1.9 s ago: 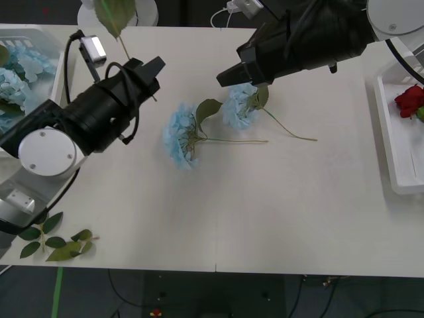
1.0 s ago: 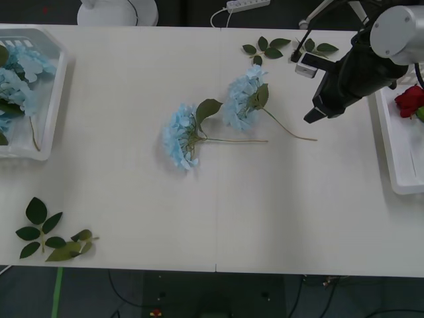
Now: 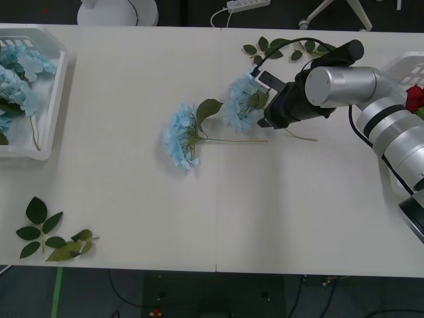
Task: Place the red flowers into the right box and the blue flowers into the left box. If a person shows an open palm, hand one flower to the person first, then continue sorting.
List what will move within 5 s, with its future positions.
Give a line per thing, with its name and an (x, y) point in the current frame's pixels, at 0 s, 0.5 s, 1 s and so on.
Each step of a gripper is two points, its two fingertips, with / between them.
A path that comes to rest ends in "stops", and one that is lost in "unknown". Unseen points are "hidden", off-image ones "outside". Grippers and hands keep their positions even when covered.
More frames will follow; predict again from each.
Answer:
blue hydrangea flower: (252, 103) (252, 103) (251, 103) (246, 101) (225, 88) (204, 55) (184, 23) (166, 11) (162, 9) (163, 7) (151, 7)
left gripper: outside outside (52, 145)/(36, 158) (145, 171)/(130, 172) (174, 148)/(158, 143) (175, 141)/(154, 143) (175, 134)/(150, 143) (194, 111)/(165, 121) (206, 90)/(175, 101) (207, 81)/(182, 88) (187, 76)/(170, 82)
right gripper: (259, 124)/(270, 110) (250, 131)/(263, 115) (251, 129)/(262, 116) (251, 121)/(255, 116) (230, 104)/(233, 100) (201, 63)/(204, 59) (171, 22)/(174, 18) (148, 14)/(151, 10) (143, 14)/(147, 10) (145, 12)/(148, 8) (141, 11)/(151, 6)

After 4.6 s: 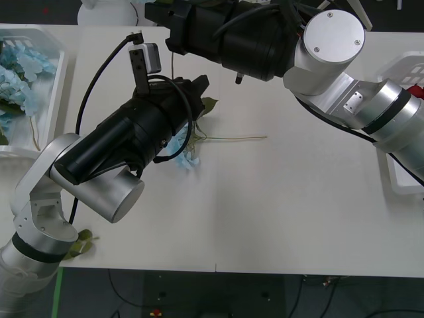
blue hydrangea flower: hidden hidden hidden hidden hidden hidden hidden (4, 83) (8, 74) stops
blue hydrangea flower: (164, 7) (147, 7) (131, 7) hidden hidden hidden hidden hidden hidden (5, 177) (10, 183)
white plastic basket: (30, 92) (30, 92) (30, 92) (30, 92) (30, 92) (30, 92) (30, 92) (30, 91) (32, 83) stops
left gripper: (207, 79)/(183, 86) (182, 76)/(166, 81) (158, 72)/(150, 75) outside outside outside outside outside outside outside outside
right gripper: (145, 11)/(148, 8) (140, 12)/(152, 5) (134, 12)/(156, 2) (139, 16)/(165, 4) (151, 23)/(177, 9) (163, 30)/(189, 15) (188, 45)/(210, 24) (221, 66)/(235, 36) (256, 90)/(261, 51) (268, 122)/(266, 82) (250, 140)/(249, 103)

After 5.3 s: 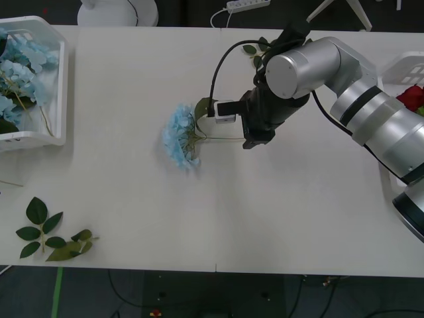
blue hydrangea flower: (192, 134) (192, 134) (192, 134) (192, 134) (192, 135) (190, 138) (180, 138) (164, 134) (127, 45) (127, 21) (129, 19)
left gripper: outside (37, 185)/(12, 182) (67, 187)/(30, 164) (78, 193)/(53, 163) (83, 193)/(62, 162) (81, 191)/(60, 163) (80, 190)/(59, 163) (80, 189)/(59, 163) (90, 185)/(72, 160) (125, 134)/(107, 127) (156, 114)/(135, 112)
right gripper: (244, 146)/(242, 110) (235, 156)/(233, 121) (221, 160)/(221, 125) (219, 156)/(219, 127) (216, 152)/(216, 133) (212, 149)/(212, 140) (203, 148)/(203, 143) (190, 148)/(191, 143) (144, 84)/(146, 79) (129, 60)/(131, 56) (128, 57)/(131, 53)

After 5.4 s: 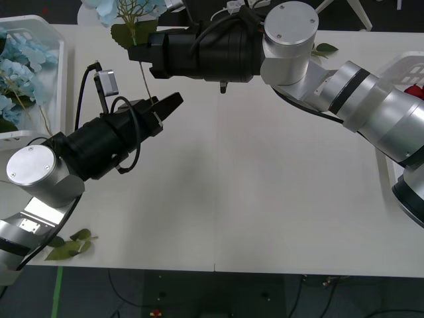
blue hydrangea flower: (130, 17) (131, 15) (128, 16) (123, 16) (117, 15) (45, 16) hidden hidden hidden hidden hidden
left gripper: (182, 97)/(157, 100) (182, 94)/(164, 97) (178, 94)/(168, 97) (172, 94)/(167, 96) (164, 91)/(159, 93) (94, 77)/(90, 80) outside outside outside outside outside
right gripper: (128, 54)/(131, 51) (129, 53)/(131, 49) (127, 52)/(139, 42) (138, 58)/(156, 43) (167, 74)/(184, 53) (244, 76)/(249, 38) (276, 80)/(275, 33) stops

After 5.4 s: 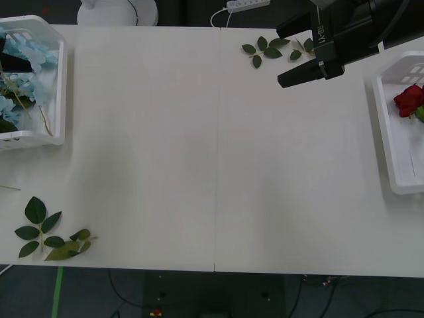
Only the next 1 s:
left gripper: (32, 67)/(5, 43) (64, 117)/(31, 91) (88, 140)/(67, 108)

